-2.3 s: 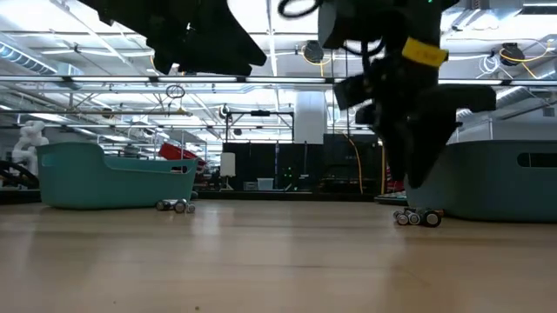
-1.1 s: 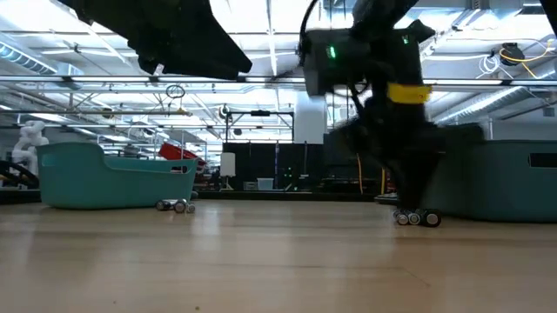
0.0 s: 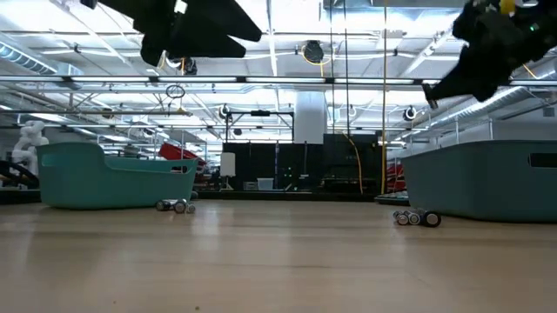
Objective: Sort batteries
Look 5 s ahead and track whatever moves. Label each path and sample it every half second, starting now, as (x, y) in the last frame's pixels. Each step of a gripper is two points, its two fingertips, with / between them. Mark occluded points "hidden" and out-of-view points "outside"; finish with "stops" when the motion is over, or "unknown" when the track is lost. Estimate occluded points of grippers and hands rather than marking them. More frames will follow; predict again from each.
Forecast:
silver and black battery: (189, 208) (189, 208) (189, 208) (189, 208) (189, 208) (189, 208) (189, 208) (204, 208) (224, 209) (259, 211) (304, 214)
robot's left gripper: (246, 50)/(261, 32) (255, 75)/(271, 68) (266, 88)/(282, 83) (266, 77)/(280, 71) (220, 104)/(226, 94) (156, 141)/(140, 139) (152, 189)/(145, 192) (167, 193)/(178, 193) (170, 210)/(175, 213) (194, 195)/(194, 196) (143, 152)/(140, 156)
robot's right gripper: (425, 96)/(425, 96) (451, 135)/(452, 138) (442, 120)/(443, 128) (428, 78)/(430, 85) (412, 65)/(416, 71) (395, 74)/(400, 78) (387, 84)/(393, 84) (381, 90)/(386, 90) stops

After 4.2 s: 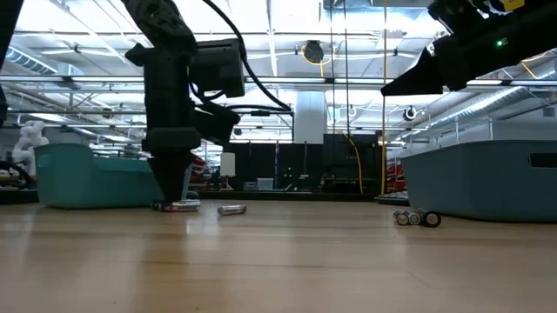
silver and black battery: (231, 210) (277, 212) (323, 215) (368, 218) (390, 220) (390, 220) (390, 220) (383, 220) (379, 221) (393, 225) (434, 233)
robot's left gripper: (180, 211)/(180, 212) (176, 159)/(176, 160) (144, 151)/(139, 157) (258, 124)/(263, 115) (352, 167)/(374, 147) (360, 210)/(392, 203) (364, 211)/(398, 207) (367, 225)/(401, 221) (325, 230)/(333, 233) (302, 219)/(304, 220) (424, 135)/(472, 105)
robot's right gripper: (381, 91)/(386, 90) (380, 92)/(386, 92) (380, 93)/(385, 93) (378, 95)/(384, 96) (376, 105)/(380, 104) (380, 110)/(380, 109) (384, 116)/(382, 115) (383, 114)/(382, 114) (383, 114)/(382, 114) (385, 118)/(384, 118) (390, 127)/(388, 125)

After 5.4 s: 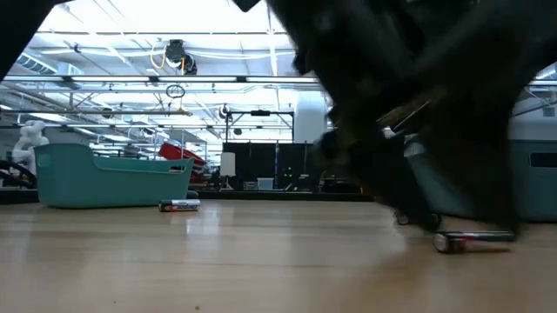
silver and black battery: (474, 242) (282, 233) (293, 235) (304, 236) hidden hidden hidden hidden hidden hidden hidden
robot's left gripper: (438, 224)/(520, 229) (370, 244)/(412, 278) (316, 117)/(371, 84) (260, 240)/(328, 244) (264, 265)/(273, 269) (287, 205)/(290, 206) (213, 117)/(215, 118) (141, 118)/(142, 119) (102, 132)/(109, 142) (163, 142)/(178, 149) (193, 171)/(204, 171)
robot's right gripper: (392, 131)/(389, 128) (395, 133)/(392, 129) (395, 129)/(392, 127) (393, 125)/(389, 124) (392, 121)/(388, 121) (393, 122)/(388, 122) (394, 123)/(389, 123) (399, 119)/(393, 120) (398, 118)/(392, 119) (397, 118)/(391, 117) (393, 118)/(391, 117)

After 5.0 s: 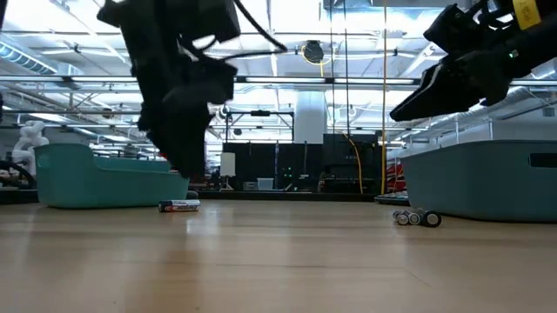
silver and black battery: (178, 207) (177, 207) (162, 180) hidden hidden hidden hidden hidden hidden hidden hidden
silver and black battery: (181, 204) (181, 204) (166, 176) hidden hidden hidden hidden hidden hidden hidden hidden
silver and black battery: (400, 218) (400, 218) (400, 218) (400, 218) (400, 218) (400, 218) (400, 218) (400, 218) (369, 216) (323, 213) (276, 210)
silver and black battery: (413, 217) (413, 217) (413, 217) (413, 217) (413, 217) (413, 217) (413, 217) (413, 217) (400, 216) (382, 215) (364, 213)
robot's left gripper: (191, 175)/(202, 176) (171, 219)/(171, 229) (167, 195)/(166, 197) (114, 155)/(112, 158) (114, 146)/(102, 163) (210, 148)/(213, 159) (268, 136)/(275, 142) (264, 129)/(269, 133) (258, 123)/(264, 126) (247, 127)/(251, 133) (228, 90)/(236, 98)
robot's right gripper: (392, 116)/(390, 115) (386, 104)/(385, 105) (385, 102)/(384, 103) (387, 107)/(386, 108) (388, 106)/(387, 107) (404, 115)/(392, 114) (417, 145)/(390, 139) (403, 199)/(378, 193) (396, 214)/(372, 207) (391, 230)/(368, 223) (363, 230)/(361, 229)

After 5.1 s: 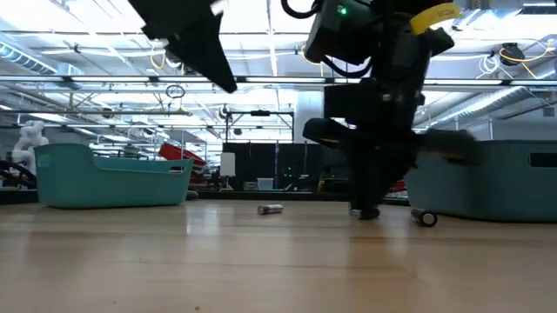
silver and black battery: (270, 210) (252, 208) (254, 208) (268, 209) (282, 210) (303, 212) (328, 213) (354, 215) (383, 217) (401, 218) (405, 218)
silver and black battery: (362, 213) (250, 57) (236, 3) (301, 16) (354, 25) (355, 19) hidden hidden (236, 86) hidden hidden
robot's left gripper: (227, 86)/(236, 92) (217, 57)/(229, 56) (204, 33)/(219, 33) (261, 32)/(278, 30) (334, 12)/outside (344, 23)/(359, 8) (348, 28)/(354, 23) (346, 34)/(348, 32) (290, 66)/(292, 66) (182, 120)/(185, 120) (176, 126)/(186, 125)
robot's right gripper: (354, 223)/(352, 223) (245, 49)/(244, 49) outside (288, 23)/(288, 23) (354, 8)/(353, 8) (350, 5)/(350, 5) (344, 4)/(344, 5) (344, 10)/(340, 22) (359, 69)/(357, 82) (367, 69)/(363, 82) (388, 85)/(378, 94)

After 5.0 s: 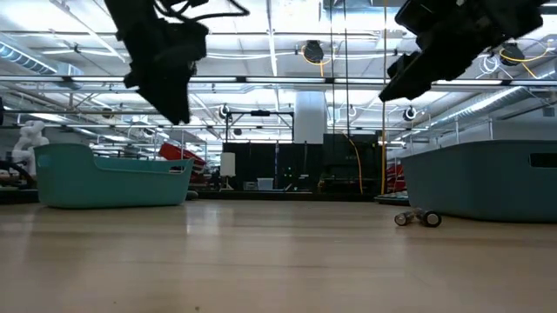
silver and black battery: (405, 218) (405, 218) (405, 218) (403, 218) (381, 206) (337, 120) (319, 13) (330, 7) (303, 15) (262, 21) hidden
robot's left gripper: (176, 126)/(186, 125) (254, 107)/(266, 97) (268, 133)/(281, 126) (258, 135)/(270, 129) (251, 135)/(262, 128) (263, 108)/(276, 103) (300, 35)/(314, 24) (313, 0)/outside (310, 7)/(312, 5) (238, 64)/(239, 63) (137, 110)/(141, 113)
robot's right gripper: (388, 85)/(378, 94) (411, 157)/(390, 155) (420, 182)/(401, 178) (408, 217)/(388, 211) (396, 247)/(392, 246) (321, 109)/(321, 109) outside outside outside (336, 14)/(331, 26) (343, 23)/(337, 34)

